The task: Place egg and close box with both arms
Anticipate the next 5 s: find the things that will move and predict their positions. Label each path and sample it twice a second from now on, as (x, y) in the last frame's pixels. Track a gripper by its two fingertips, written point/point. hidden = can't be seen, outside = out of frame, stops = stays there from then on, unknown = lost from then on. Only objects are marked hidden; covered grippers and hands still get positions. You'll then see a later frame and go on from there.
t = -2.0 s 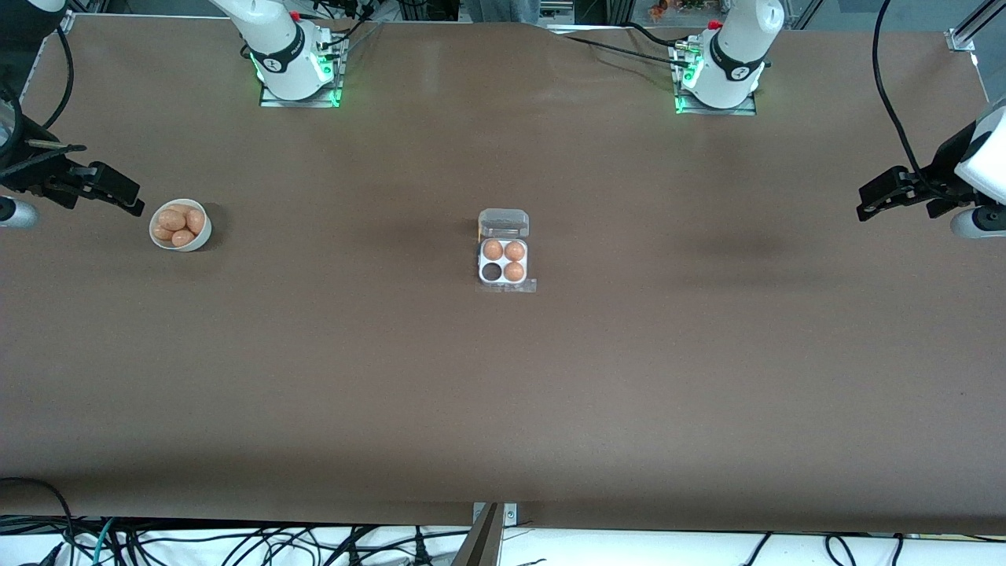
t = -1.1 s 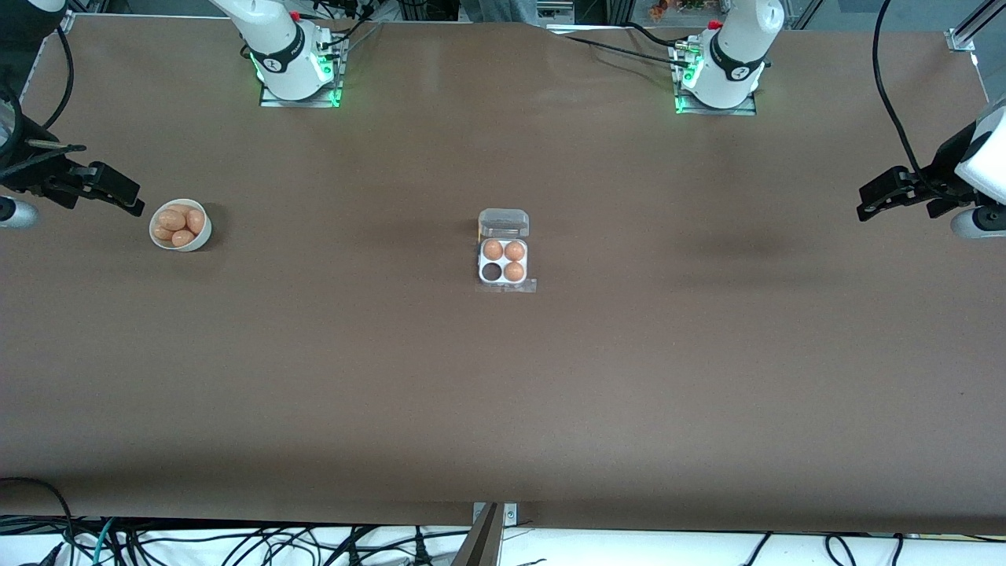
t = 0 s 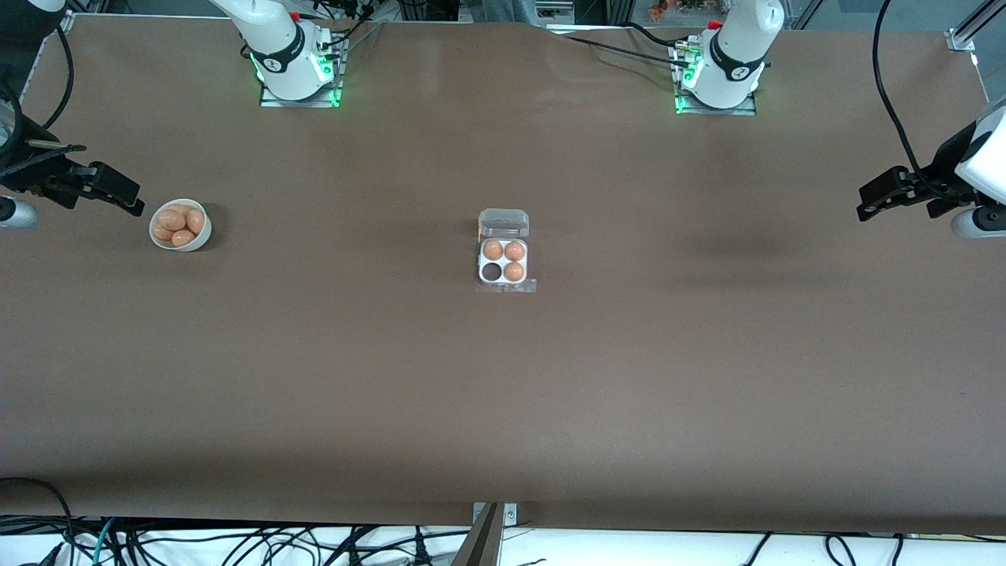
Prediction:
robot's right gripper: (77, 203)/(138, 210) (77, 203)/(138, 210) (97, 210)/(155, 217) (98, 226)/(148, 236) (140, 234)/(183, 237) (139, 229)/(181, 227) (149, 227)/(184, 225) (159, 222)/(184, 221) (162, 221)/(182, 220) (150, 220)/(171, 218) (177, 245)/(201, 244)

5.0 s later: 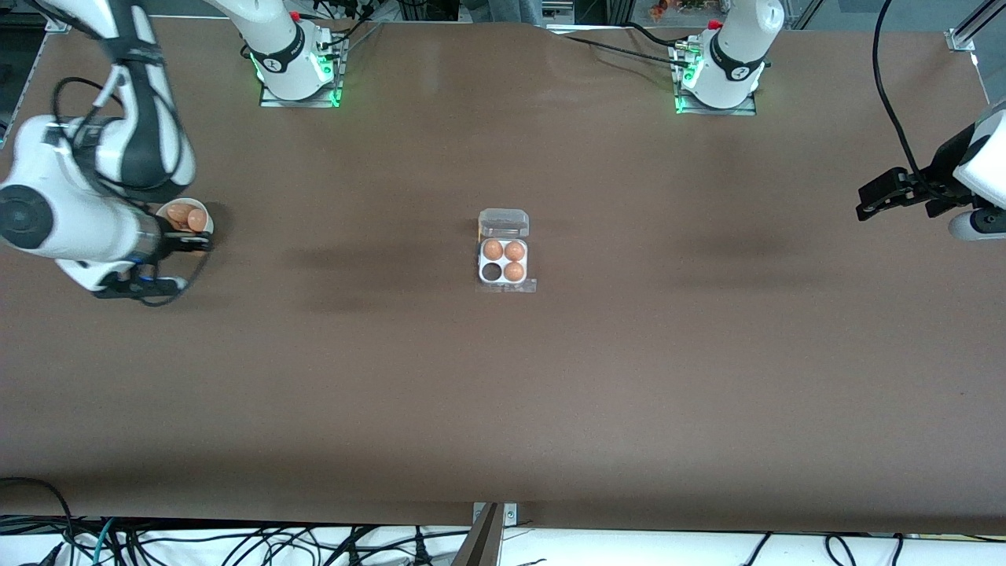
robot's left gripper: (862, 214)/(926, 210) (862, 214)/(927, 210) (862, 214)/(927, 210) (866, 214)/(931, 210) (866, 214)/(932, 210) (864, 215)/(929, 211) (856, 218)/(921, 214) (801, 218)/(858, 218) (654, 198)/(670, 197) (567, 162)/(570, 162) (537, 161)/(539, 161)
robot's right gripper: (182, 246)/(206, 246) (323, 269)/(345, 271) (434, 272)/(455, 278) (478, 270)/(498, 276) (485, 265)/(504, 272) (484, 264)/(503, 271) (475, 262)/(509, 274) (456, 278)/(494, 295) (388, 296)/(428, 317) (301, 306)/(346, 324) (190, 294)/(244, 303)

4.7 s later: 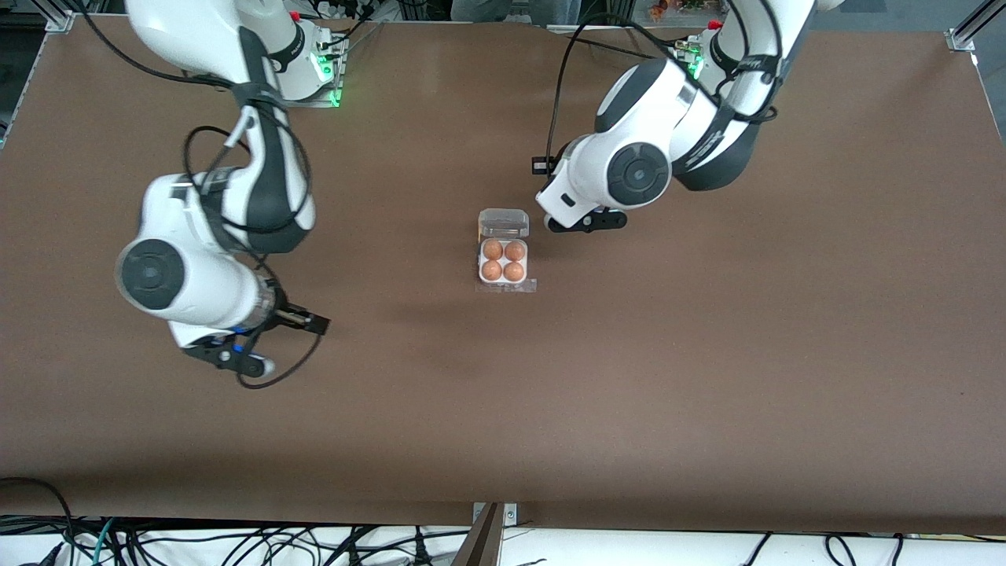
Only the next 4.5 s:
robot's left gripper: (556, 161)/(558, 161) (527, 164)/(530, 164) (507, 183)/(509, 183) (505, 225)/(508, 224) (556, 262)/(574, 257) (674, 295)/(730, 278) (775, 311)/(834, 291) (885, 296)/(943, 280) (834, 265)/(891, 259) (855, 241)/(915, 235)
robot's right gripper: (271, 308)/(318, 324) (151, 273)/(209, 281) (49, 188)/(113, 200) (57, 191)/(119, 199) (61, 202)/(122, 210) stops

